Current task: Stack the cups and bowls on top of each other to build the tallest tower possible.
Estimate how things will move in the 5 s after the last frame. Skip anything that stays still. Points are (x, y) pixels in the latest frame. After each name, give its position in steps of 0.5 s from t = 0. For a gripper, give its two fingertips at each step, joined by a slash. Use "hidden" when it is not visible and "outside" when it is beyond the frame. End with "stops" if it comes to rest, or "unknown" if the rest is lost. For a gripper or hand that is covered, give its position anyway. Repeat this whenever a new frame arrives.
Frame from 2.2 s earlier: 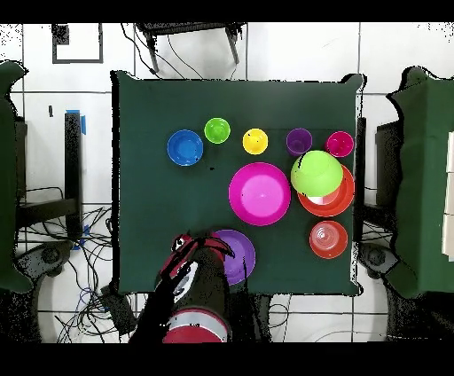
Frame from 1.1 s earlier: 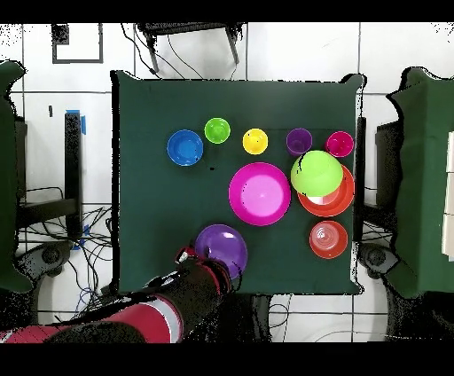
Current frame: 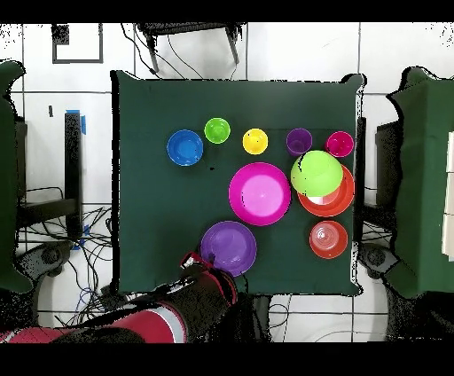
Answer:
purple bowl: (228, 249) (231, 253) (231, 263) (234, 263) (240, 258) (242, 242) (240, 236) (243, 236) (222, 226) (216, 243) (219, 241)
robot gripper: (207, 267)/(215, 260) (208, 267)/(218, 258) (203, 269)/(219, 256) (207, 266)/(222, 254) (221, 258)/(229, 252) (226, 251)/(233, 245) (225, 246)/(232, 240) (226, 247)/(234, 241) (232, 246)/(250, 235) (238, 244)/(256, 233) (236, 242)/(253, 230)

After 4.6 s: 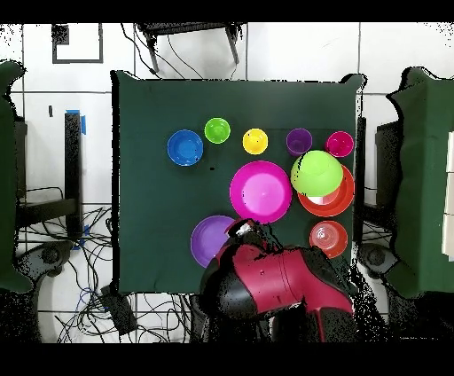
robot gripper: (239, 243)/(257, 232) (235, 241)/(253, 230) (214, 243)/(231, 231) (206, 248)/(221, 233) (211, 254)/(227, 240) (211, 255)/(227, 241) (206, 249)/(222, 235) (197, 248)/(214, 234) (189, 251)/(206, 237) (189, 254)/(206, 241) (197, 253)/(207, 245)

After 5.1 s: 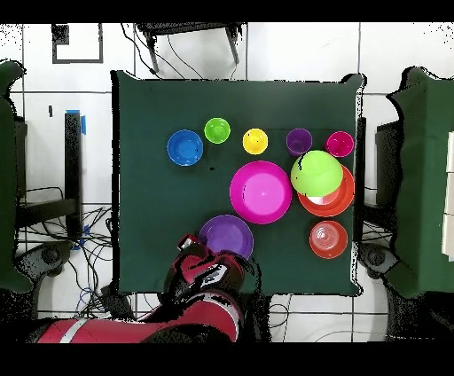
purple bowl: (226, 243) (231, 244) (240, 245) (247, 240) (254, 235) (262, 219) (269, 200) (275, 189) (284, 181) (289, 178) (289, 177)
robot gripper: (200, 252)/(207, 246) (206, 248)/(213, 242) (219, 245)/(226, 240) (227, 239)/(233, 234) (233, 232)/(239, 228) (240, 216)/(246, 212) (244, 197)/(251, 193) (249, 186)/(256, 183) (255, 180)/(262, 178) stops

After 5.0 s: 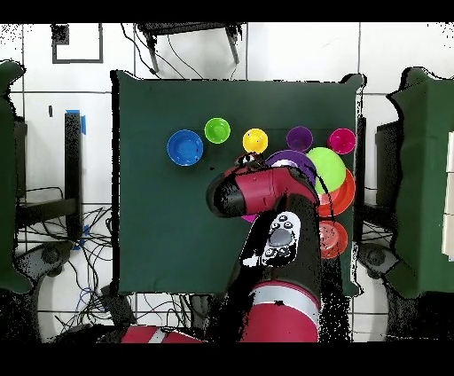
purple bowl: (289, 177) (287, 177) (287, 177) (285, 177) (279, 177) (278, 178) (278, 177) (276, 177) stops
robot gripper: (258, 178)/(265, 176) (256, 178)/(263, 176) (256, 178)/(263, 176) (253, 178)/(260, 176) (247, 178)/(254, 176) (246, 178)/(253, 176) (245, 177)/(253, 176) (244, 177)/(251, 176) stops

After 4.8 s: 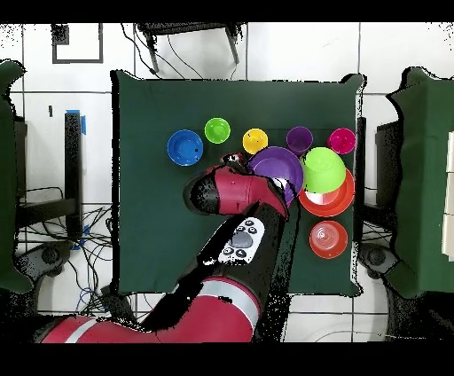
purple bowl: (274, 176) (273, 176) (272, 179) (271, 187) (270, 194) (271, 194) (271, 194) (270, 195) (267, 194) (264, 196) (264, 198)
robot gripper: (241, 177)/(248, 175) (241, 177)/(248, 175) (239, 179)/(246, 178) (238, 186)/(245, 185) (238, 192)/(245, 191) (238, 192)/(245, 192) (238, 192)/(245, 192) (237, 193)/(244, 192) (234, 194)/(242, 193) (228, 195)/(244, 194) (225, 195)/(245, 194)

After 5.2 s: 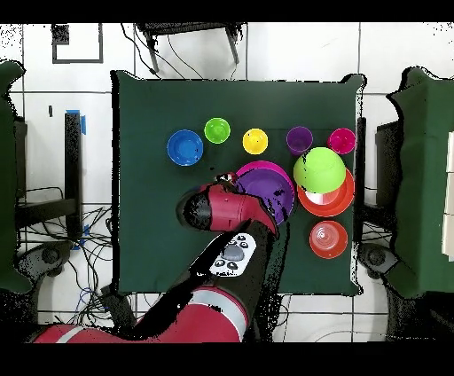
robot gripper: (225, 195)/(245, 194) (223, 194)/(243, 192) (224, 193)/(245, 192) (230, 196)/(251, 195) (237, 202)/(258, 201) (242, 209)/(263, 209) (246, 206)/(269, 207) (254, 203)/(277, 206) (274, 206)/(297, 210) (292, 209)/(315, 214) (304, 214)/(327, 218)

